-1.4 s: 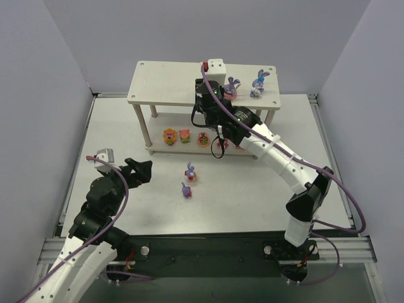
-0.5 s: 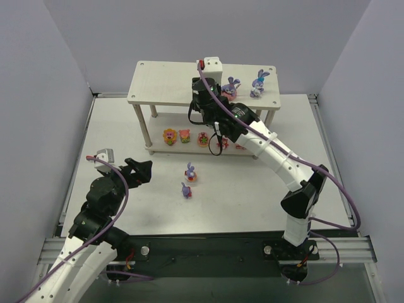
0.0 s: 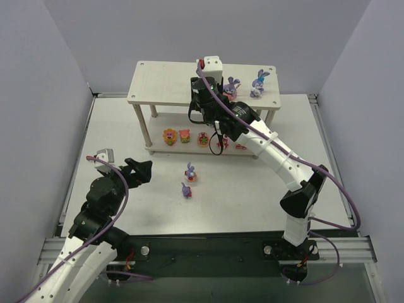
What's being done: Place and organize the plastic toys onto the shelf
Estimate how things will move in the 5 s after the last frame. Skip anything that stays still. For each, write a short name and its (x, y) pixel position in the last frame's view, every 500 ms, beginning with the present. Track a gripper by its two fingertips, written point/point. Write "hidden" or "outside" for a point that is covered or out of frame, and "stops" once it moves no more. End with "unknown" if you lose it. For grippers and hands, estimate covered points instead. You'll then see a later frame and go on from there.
robot's left gripper: (132, 166)/(151, 161) (132, 166)/(151, 161) (132, 166)/(151, 161) (132, 166)/(151, 161) (135, 166)/(154, 162) (141, 171)/(160, 167) (143, 174)/(161, 169) (145, 180)/(163, 175) (143, 184)/(161, 178) (161, 194)/(180, 193) (172, 185)/(188, 192)
robot's right gripper: (197, 94)/(206, 94) (197, 94)/(207, 94) (192, 96)/(204, 94) (210, 114)/(225, 111) (210, 167)/(226, 160) (196, 186)/(205, 182) (190, 202)/(190, 202) (190, 200)/(190, 200) (192, 192)/(192, 192) (197, 188)/(197, 188) (199, 189)/(199, 189)

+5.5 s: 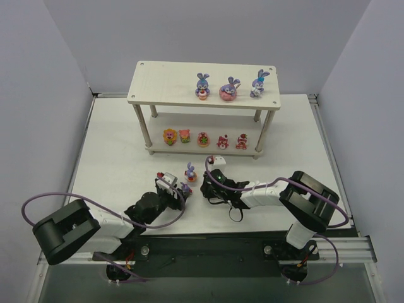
small purple bunny: (186, 189) (186, 189) (186, 189) (185, 187) (180, 173) (172, 151) (172, 126) (176, 106) hidden (178, 86) hidden
robot's left gripper: (176, 185)/(189, 192) (180, 185)/(191, 192) (181, 185)/(191, 191) (184, 186)/(189, 190) (177, 169)/(185, 170) (165, 152)/(174, 151) (165, 125)/(176, 124) (167, 102)/(178, 101) (171, 90)/(182, 89) (170, 86)/(180, 84) (172, 85)/(182, 83)
robot's right gripper: (201, 188)/(201, 188) (203, 188)/(203, 188) (203, 188)/(203, 188) (205, 188)/(205, 188) stops

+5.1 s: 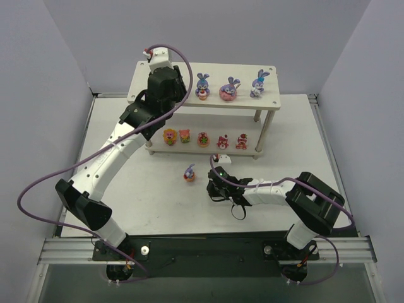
purple bunny in an orange cupcake: (189, 174) (189, 174) (189, 174) (189, 174) (189, 174) (189, 174) (189, 174) (188, 173) (177, 176) (170, 177) (169, 177)
robot's left gripper: (171, 86)/(182, 83) (168, 87)/(178, 85) (168, 87)/(178, 84) (169, 86)/(180, 83) (167, 91)/(184, 88) (159, 89)/(182, 85) (139, 121)/(164, 118) (134, 159)/(157, 156) (133, 162)/(156, 158) (136, 174)/(158, 170) (158, 185)/(175, 187)
robot's right gripper: (207, 188)/(207, 188) (206, 188)/(206, 188) (206, 188)/(206, 188) (206, 188)/(206, 188) (206, 188)/(206, 188) (206, 187)/(206, 187) (206, 185)/(206, 185) (194, 175)/(194, 175) (183, 179)/(183, 179) (178, 184)/(178, 184) (190, 182)/(193, 183)

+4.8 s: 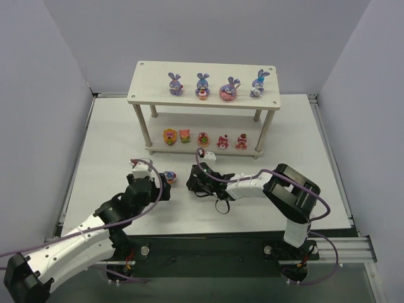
purple bunny in an orange cupcake: (169, 177) (169, 177) hidden hidden hidden hidden (167, 162) (162, 131) (155, 114) hidden hidden
robot's left gripper: (150, 185)/(170, 185) (160, 179)/(177, 181) (160, 176)/(177, 178) (161, 173)/(177, 174) (162, 171)/(175, 171) (164, 170)/(175, 170) (163, 153)/(173, 154) (149, 123)/(160, 123) (141, 95)/(153, 95) (138, 80)/(151, 80) (136, 76)/(148, 75)
robot's right gripper: (187, 184)/(189, 184) (195, 182)/(197, 182) (198, 181)/(200, 181) (199, 181)/(202, 181) (200, 181)/(202, 181) (201, 180)/(203, 181) (203, 180)/(205, 180) (204, 180)/(206, 181) stops

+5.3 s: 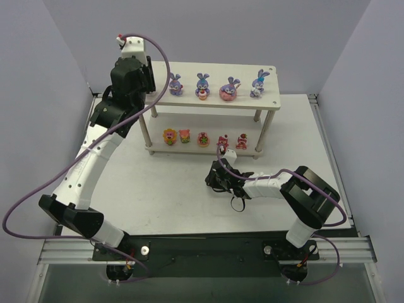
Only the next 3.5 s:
robot's left gripper: (137, 73)/(149, 73) (141, 69)/(152, 69) (141, 69)/(152, 70) (141, 69)/(153, 70) (141, 69)/(153, 70) (141, 69)/(158, 71) (132, 68)/(160, 71) (118, 95)/(147, 95)

